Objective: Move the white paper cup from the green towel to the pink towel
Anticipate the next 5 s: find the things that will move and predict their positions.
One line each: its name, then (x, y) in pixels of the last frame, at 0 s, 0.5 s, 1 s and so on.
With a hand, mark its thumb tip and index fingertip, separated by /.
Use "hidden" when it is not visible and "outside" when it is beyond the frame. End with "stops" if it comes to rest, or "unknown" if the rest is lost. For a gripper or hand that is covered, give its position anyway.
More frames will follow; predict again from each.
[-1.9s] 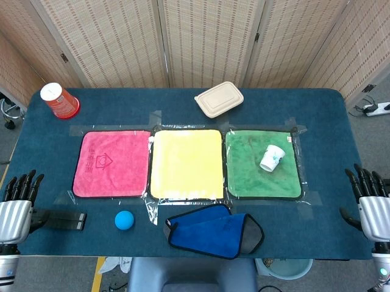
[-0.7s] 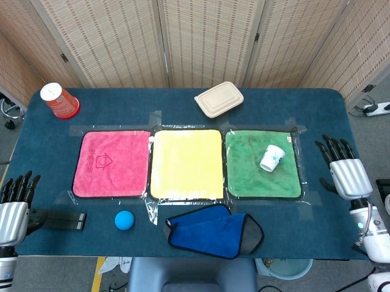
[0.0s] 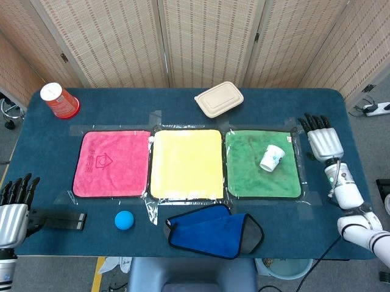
white paper cup: (272, 158) (271, 158) (265, 159) (266, 158) (272, 159) (272, 159) (270, 158) (249, 148) (227, 140) (223, 138) (229, 138)
left robot hand: (46, 214)/(39, 178) (44, 216)/(38, 179) (43, 218)/(37, 180) (41, 220)/(34, 181) (44, 219)/(38, 181) (48, 220)/(43, 182) (46, 222)/(40, 184) (44, 221)/(37, 182) (43, 222)/(37, 183) stops
right robot hand: (307, 153)/(299, 119) (292, 152)/(282, 118) (275, 150)/(264, 116) (236, 156)/(221, 122) (268, 156)/(252, 120) (291, 162)/(277, 128) (281, 164)/(267, 131) (251, 158)/(233, 129) (242, 157)/(224, 126) (245, 157)/(231, 124) (249, 153)/(239, 121)

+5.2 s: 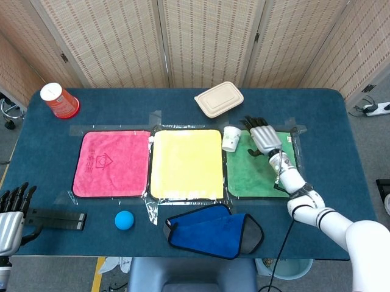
white paper cup: (231, 139) (226, 138) (225, 139) (221, 142) (214, 150) (215, 155) (217, 157) (211, 157) (200, 158) (191, 160) (191, 160)
left robot hand: (42, 224)/(36, 186) (41, 224)/(35, 187) (38, 224)/(31, 188) (36, 224)/(29, 188) (37, 224)/(30, 189) (39, 224)/(33, 188) (39, 225)/(32, 188) (36, 226)/(29, 190) (34, 227)/(26, 190) (35, 224)/(28, 187) (56, 210)/(57, 175)
right robot hand: (248, 150)/(241, 120) (247, 153)/(239, 124) (239, 155)/(231, 126) (230, 162)/(219, 133) (218, 180)/(201, 151) (225, 174)/(206, 146) (234, 164)/(217, 134) (226, 161)/(208, 131) (214, 160)/(195, 131) (213, 160)/(193, 131) (248, 157)/(229, 124)

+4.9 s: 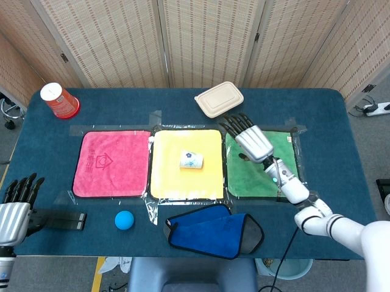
white paper cup: (191, 160) (191, 160) (191, 160) (191, 160) (191, 160) (191, 160) (191, 160) hidden hidden (155, 161) (152, 160)
left robot hand: (47, 217)/(44, 178) (91, 184)/(107, 162) (154, 182)/(178, 167) (185, 178)/(205, 166) (197, 175)/(211, 164) (200, 173)/(211, 163) (200, 174)/(208, 165) (188, 171)/(194, 161) (162, 163)/(167, 151) (162, 163)/(169, 150) (168, 171)/(176, 158)
right robot hand: (239, 155)/(219, 123) (286, 164)/(270, 128) (294, 175)/(280, 137) (296, 177)/(283, 140) (298, 178)/(285, 140) (297, 178)/(284, 141) (299, 178)/(288, 141) stops

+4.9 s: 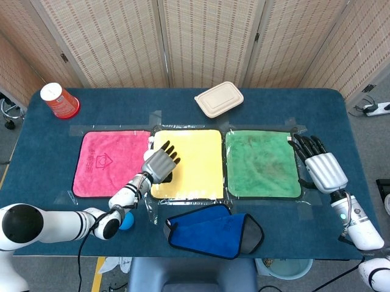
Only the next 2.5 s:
white paper cup: (154, 160) (146, 160) (133, 160) (129, 161) stops
left robot hand: (171, 172)/(180, 159) (156, 169)/(161, 156) (135, 164)/(138, 151) (121, 157)/(126, 143) (98, 155)/(96, 132) (65, 165)/(55, 141)
right robot hand: (299, 179)/(288, 141) (297, 179)/(287, 141) (294, 179)/(283, 141) (295, 179)/(285, 141) (311, 183)/(302, 142) (326, 194)/(321, 152)

